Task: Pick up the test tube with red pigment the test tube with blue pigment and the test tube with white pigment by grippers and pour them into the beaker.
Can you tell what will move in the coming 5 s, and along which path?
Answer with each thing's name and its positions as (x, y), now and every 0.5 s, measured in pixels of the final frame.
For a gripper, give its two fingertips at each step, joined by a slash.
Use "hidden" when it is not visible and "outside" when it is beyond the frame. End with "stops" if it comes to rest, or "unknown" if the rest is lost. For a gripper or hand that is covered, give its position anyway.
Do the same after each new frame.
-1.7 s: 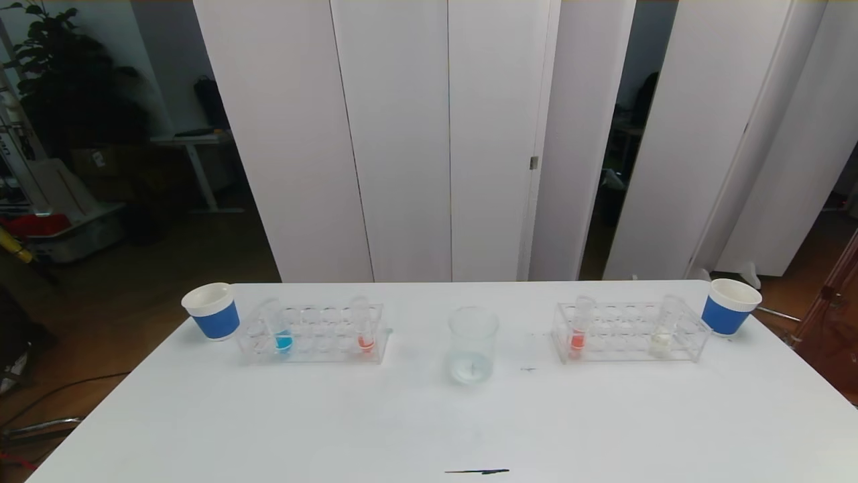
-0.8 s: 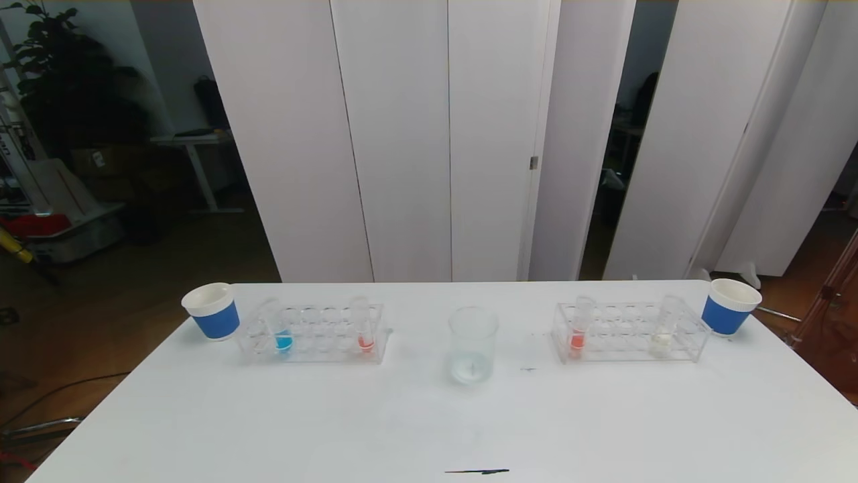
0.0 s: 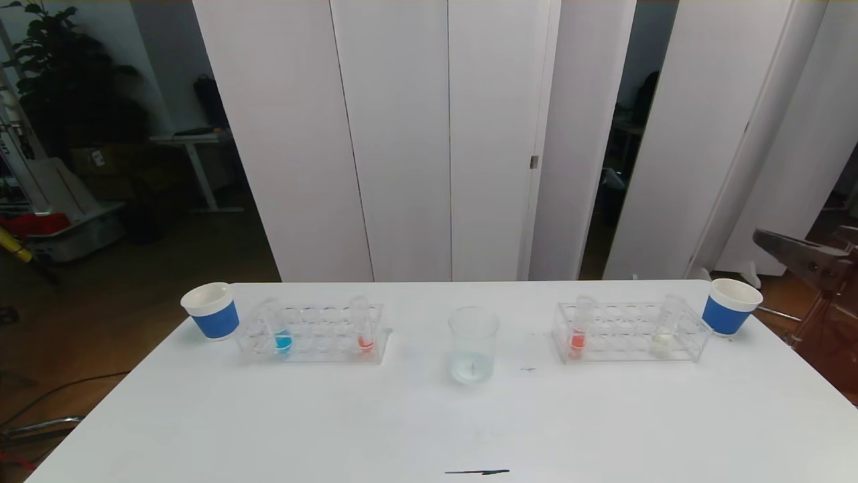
test tube with red pigment: (581, 327) (581, 327) (581, 327) (581, 327) (581, 327) (581, 327) (581, 327) (581, 327) (583, 318) (580, 290) (564, 234)
right gripper: (755, 235)/(842, 228) (687, 287)/(763, 281) (619, 339)/(685, 334) (590, 326)/(652, 320) (570, 318)/(630, 313) (560, 313)/(617, 308) (558, 310)/(605, 305) (565, 310)/(595, 307) (571, 301)/(595, 300) (568, 274)/(592, 272) (550, 221)/(576, 215)

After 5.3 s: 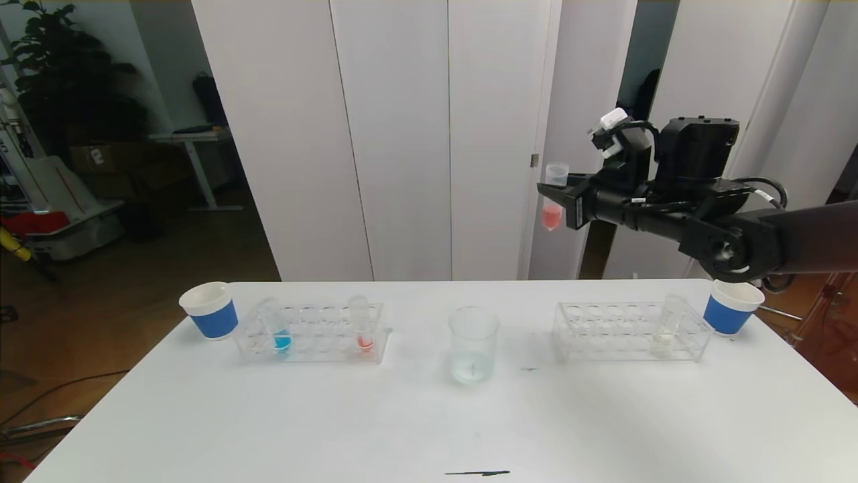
test tube with red pigment: (554, 196) (539, 212) (523, 228) (512, 234) (502, 233) (493, 232) (485, 232) (484, 231) (483, 224) (484, 206) (512, 156)
right gripper: (538, 186)/(564, 177) (522, 211)/(542, 195) (506, 235)/(519, 213) (497, 244)/(503, 219) (492, 242)/(493, 218) (486, 243)/(483, 219) (480, 248)/(472, 224) (480, 247)/(470, 225) (479, 242)/(468, 219) (480, 223)/(470, 200) (498, 166)/(504, 138)

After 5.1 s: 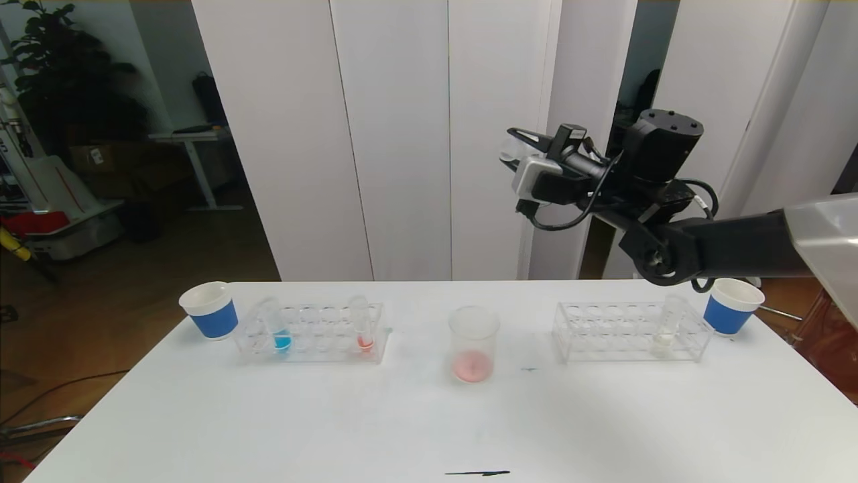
test tube with red pigment: (516, 149) (606, 159) (696, 169) (735, 195) (740, 232) (745, 269) (743, 288) (738, 298) (734, 307) stops
right gripper: (500, 158)/(508, 130) (588, 167)/(602, 145) (675, 175)/(696, 159) (714, 200)/(737, 187) (720, 235)/(743, 224) (726, 271)/(749, 261) (725, 290)/(748, 280) (719, 288)/(753, 281) (740, 241)/(799, 243) (788, 186)/(854, 192) outside

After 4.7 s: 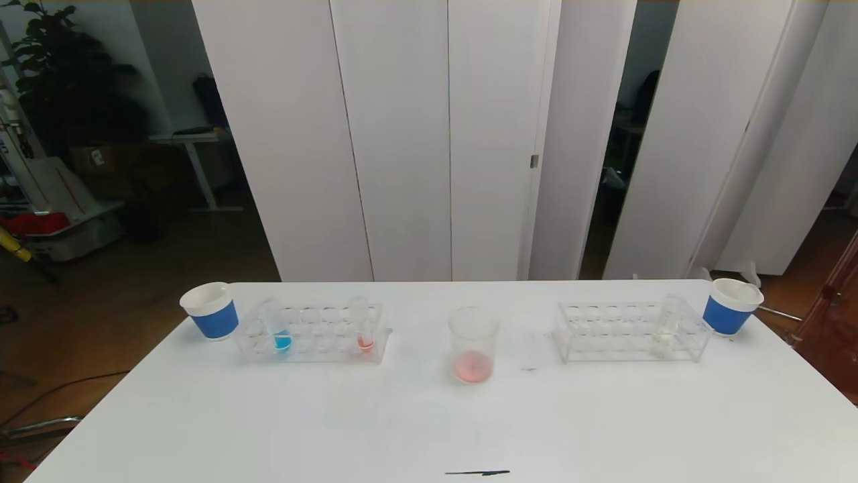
left gripper: outside outside outside outside outside outside (3, 288)/(99, 293) (155, 272)/(237, 278) (222, 303)/(289, 306) (236, 314)/(298, 316) (247, 307)/(304, 307)

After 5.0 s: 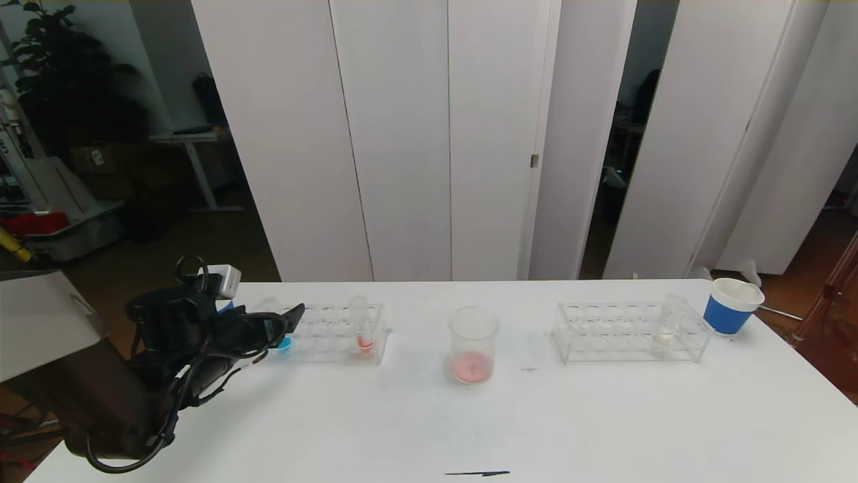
test tube with blue pigment: (276, 327) (276, 327) (276, 327) (276, 327) (272, 317) (271, 286) (294, 256) (359, 258) (424, 259) (443, 264) (446, 270)
left gripper: (247, 307)/(304, 307) (264, 309)/(289, 307) (267, 310)/(290, 309) (267, 309)/(289, 308) (264, 299)/(287, 298) (263, 271)/(288, 268) (287, 238)/(315, 240) (359, 239)/(382, 251) (430, 241)/(449, 263) (454, 247)/(468, 270) (460, 254)/(469, 277)

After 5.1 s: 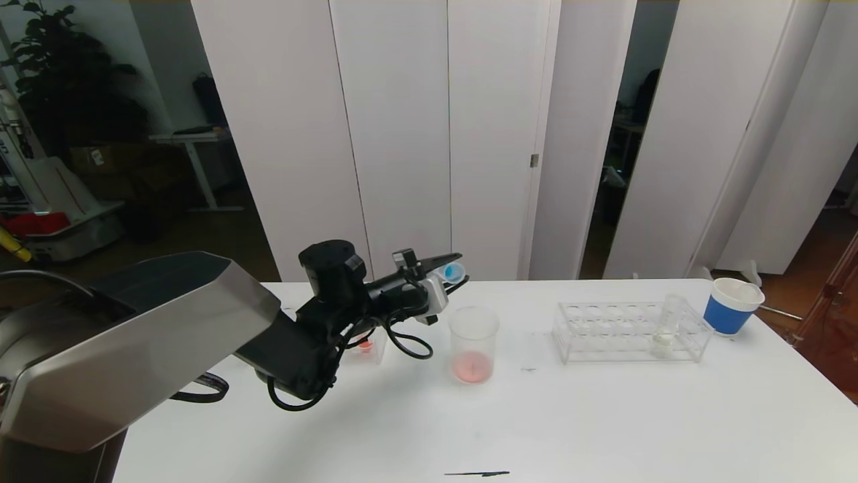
test tube with blue pigment: (446, 271) (446, 273) (443, 270) (442, 268) (448, 266) (450, 262) (451, 259) (451, 257) (452, 254) (446, 248) (433, 233)
left gripper: (461, 255)/(469, 278) (461, 259)/(465, 280) (460, 258)/(459, 280) (459, 257)/(454, 280) (464, 255)/(459, 279) (467, 252)/(461, 276) (468, 249)/(461, 273) (469, 247)/(461, 271) (469, 245)/(461, 269) (465, 239)/(457, 263) (435, 222)/(442, 245)

